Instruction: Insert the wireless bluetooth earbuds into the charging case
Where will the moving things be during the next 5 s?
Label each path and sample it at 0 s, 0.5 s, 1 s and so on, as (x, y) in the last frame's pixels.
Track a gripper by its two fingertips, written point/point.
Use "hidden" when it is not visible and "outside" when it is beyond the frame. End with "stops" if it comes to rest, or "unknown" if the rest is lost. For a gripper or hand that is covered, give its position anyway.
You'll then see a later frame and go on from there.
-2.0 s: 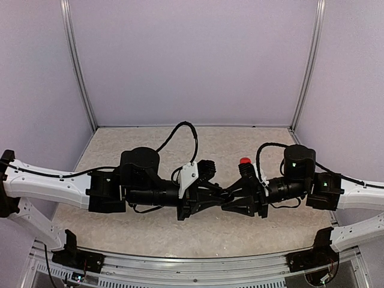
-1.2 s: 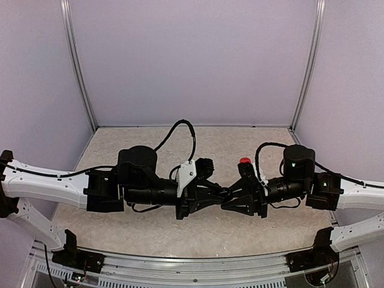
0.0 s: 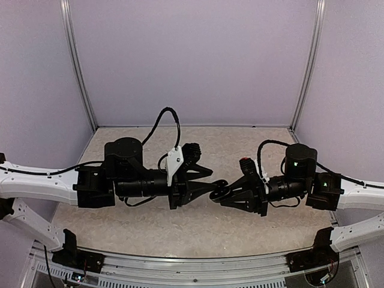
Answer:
black charging case: (220, 191) (220, 191) (221, 193) (223, 190) (236, 170) (243, 165) (246, 163) (249, 162) stops
black earbud: hidden hidden hidden hidden (217, 186) hidden hidden hidden hidden hidden (198, 226)
robot's left gripper: (211, 173)/(215, 186) (204, 168)/(209, 183) (212, 176)/(214, 188) (210, 168)/(215, 184) (180, 142)/(190, 147) (209, 168)/(218, 170) (211, 184)/(220, 187) (214, 183)/(218, 185) (206, 199)/(209, 201) (200, 222)/(203, 229) (185, 217)/(189, 227)
robot's right gripper: (221, 203)/(220, 195) (222, 204)/(221, 196) (222, 205)/(221, 197) (224, 203)/(223, 195) (236, 180)/(238, 175) (247, 170)/(250, 166) (248, 170)/(250, 166) (248, 172)/(250, 168) stops

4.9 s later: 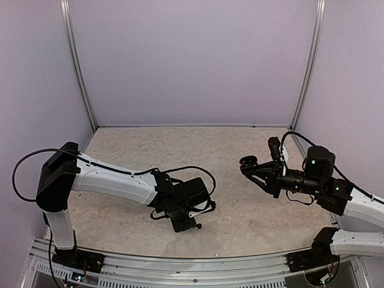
black earbud: (198, 226) hidden hidden hidden hidden hidden (220, 144) (229, 154) (235, 161) (238, 164) (240, 164)
robot's left gripper: (185, 217)/(189, 227) (203, 217)/(206, 225) (199, 222)/(202, 228) (198, 225)/(199, 229) (195, 212)/(197, 216) (200, 156)/(203, 159) (214, 145)/(218, 150) (230, 155)/(233, 160) (235, 160)/(237, 166) stops
robot's right gripper: (247, 174)/(250, 170) (249, 175)/(252, 171) (253, 175)/(255, 171) (253, 176)/(256, 172) (252, 175)/(255, 171) (243, 168)/(245, 164) (241, 172)/(241, 166) (240, 176)/(240, 168) (241, 181)/(241, 173) stops

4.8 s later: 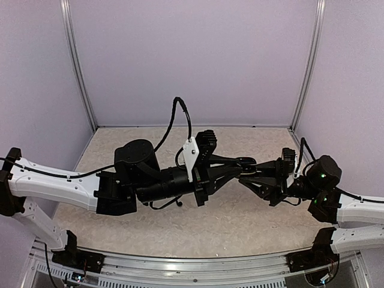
black charging case: (246, 167) (246, 166) (246, 165) (247, 164) (245, 167) (244, 171) (245, 174) (241, 169) (237, 165) stops
black earbud: (239, 164) (240, 163) (240, 162) (241, 161) (241, 166) (239, 169) (230, 170) (224, 162) (228, 161) (230, 163) (231, 164)
robot's left gripper: (238, 163)/(241, 169) (238, 160)/(241, 166) (238, 158)/(241, 164) (238, 160)/(241, 165) (238, 162)/(241, 168) (244, 174)/(247, 181) (228, 166)/(231, 173) (222, 154)/(225, 161) (225, 159)/(228, 166) stops
robot's right gripper: (241, 179)/(241, 171) (241, 180)/(241, 171) (243, 178)/(243, 170) (242, 178)/(242, 170) (242, 179)/(242, 171) (236, 186)/(237, 178) (242, 186)/(243, 176) (238, 181)/(238, 171) (233, 179)/(233, 170) stops

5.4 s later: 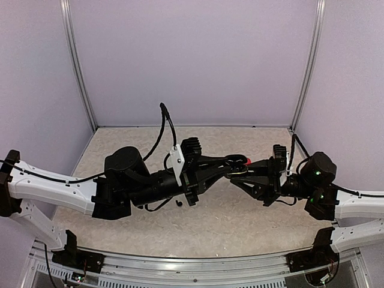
black charging case: (236, 166) (234, 166) (236, 164) (238, 162) (239, 159) (239, 155) (239, 155) (239, 156) (243, 154) (236, 160) (224, 178)
black earbud: (231, 164) (231, 164) (231, 162) (232, 160) (233, 156) (235, 152) (235, 152) (236, 152) (239, 150) (234, 157) (211, 179)
robot's left gripper: (226, 161)/(229, 167) (225, 161)/(228, 167) (226, 160)/(230, 166) (227, 158)/(231, 164) (229, 155)/(233, 160) (231, 149)/(235, 153) (230, 148)/(236, 153) (228, 148)/(235, 154) (219, 152)/(228, 162) (214, 157)/(221, 166) (181, 171)/(188, 176)
robot's right gripper: (232, 180)/(232, 171) (231, 180)/(231, 172) (232, 177)/(233, 169) (234, 176)/(234, 168) (235, 173)/(236, 165) (234, 168)/(236, 161) (234, 167)/(236, 161) (234, 168)/(237, 161) (237, 166)/(239, 159) (234, 170)/(236, 163) (219, 196)/(222, 191)

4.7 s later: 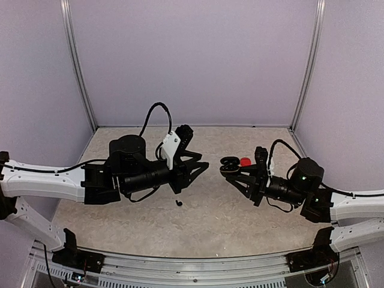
black charging case: (230, 166) (219, 188) (217, 190) (223, 185) (227, 181) (229, 181) (231, 180) stops
black earbud: (229, 163) (196, 192) (183, 204) (183, 204) (183, 204) (183, 204) (183, 204) (186, 202) stops
robot's left gripper: (201, 157)/(208, 165) (177, 174)/(184, 179) (169, 182)/(176, 185) (175, 194)/(182, 198) (174, 201)/(179, 208) (174, 200)/(177, 208) (175, 199)/(177, 205) (180, 196)/(183, 206) (182, 188)/(185, 200) (180, 193)/(183, 201) (176, 197)/(180, 204)
robot's right gripper: (227, 177)/(230, 171) (216, 203)/(219, 198) (216, 202)/(219, 197) (224, 194)/(227, 189) (227, 190)/(229, 186) (228, 190)/(230, 185) (231, 190)/(233, 185) stops

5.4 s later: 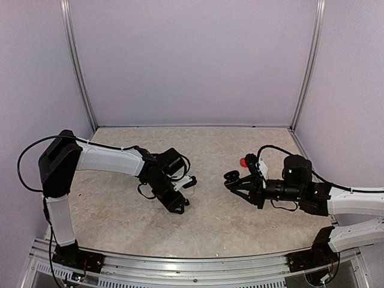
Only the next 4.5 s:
black charging case: (232, 179) (232, 178) (233, 177) (234, 176) (235, 176) (235, 176) (236, 176) (240, 170) (244, 163) (241, 163)
black earbud: hidden (179, 205) hidden hidden hidden hidden hidden hidden (202, 154) (227, 157)
robot's left gripper: (175, 205)/(182, 212) (177, 189)/(182, 195) (177, 203)/(180, 209) (180, 204)/(182, 208) (170, 222)/(172, 225) (168, 226)/(172, 231) (168, 226)/(171, 230) (180, 195)/(183, 198) (201, 151)/(204, 154) (227, 155)/(231, 159)
robot's right gripper: (232, 188)/(234, 184) (232, 188)/(234, 183) (233, 187)/(235, 182) (234, 186)/(236, 182) (234, 186)/(237, 181) (234, 186)/(237, 182) (235, 187)/(238, 182) (238, 184)/(241, 179) (240, 174)/(242, 166) (235, 174)/(238, 166)

